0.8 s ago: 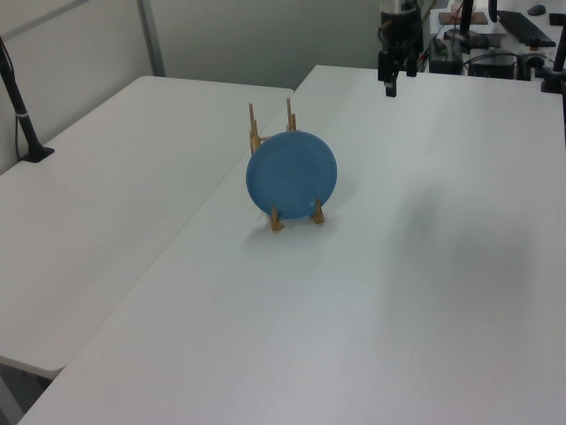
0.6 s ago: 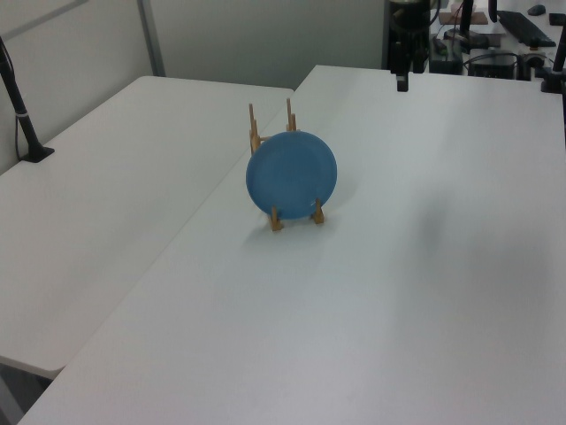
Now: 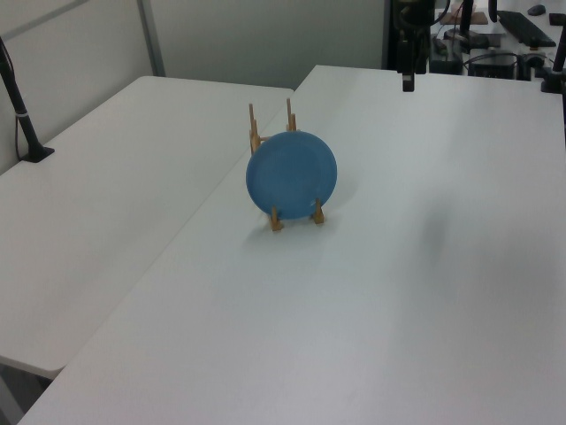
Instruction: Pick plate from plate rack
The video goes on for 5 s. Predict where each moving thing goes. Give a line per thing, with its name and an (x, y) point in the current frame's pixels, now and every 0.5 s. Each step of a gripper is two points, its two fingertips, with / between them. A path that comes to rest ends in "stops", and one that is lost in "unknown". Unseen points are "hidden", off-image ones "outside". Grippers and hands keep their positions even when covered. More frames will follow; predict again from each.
blue plate: (291, 175) (291, 175) (291, 175) (291, 175) (291, 175) (291, 174) (290, 172) (284, 164) (279, 148) (278, 151) (315, 192)
gripper: (421, 75)/(409, 92) (367, 68)/(356, 89) (337, 69)/(331, 98) (315, 109)/(310, 140) (302, 119)/(296, 146) (297, 123)/(294, 138) (294, 126)/(293, 132) (292, 122)/(291, 126) (291, 99)/(290, 103) (297, 106)/(295, 108) (326, 151)/(325, 153)

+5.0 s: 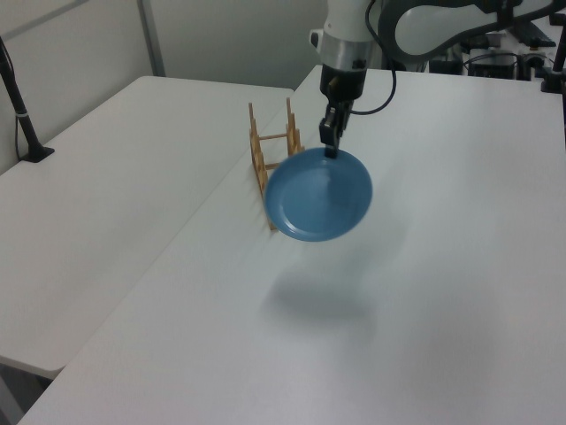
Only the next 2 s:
blue plate: (318, 195) (367, 206) (392, 208) (393, 203) (393, 203)
gripper: (329, 153)/(328, 155) (376, 171)/(376, 172) (395, 186)/(394, 188) (401, 174)/(396, 186) (397, 134)/(385, 151)

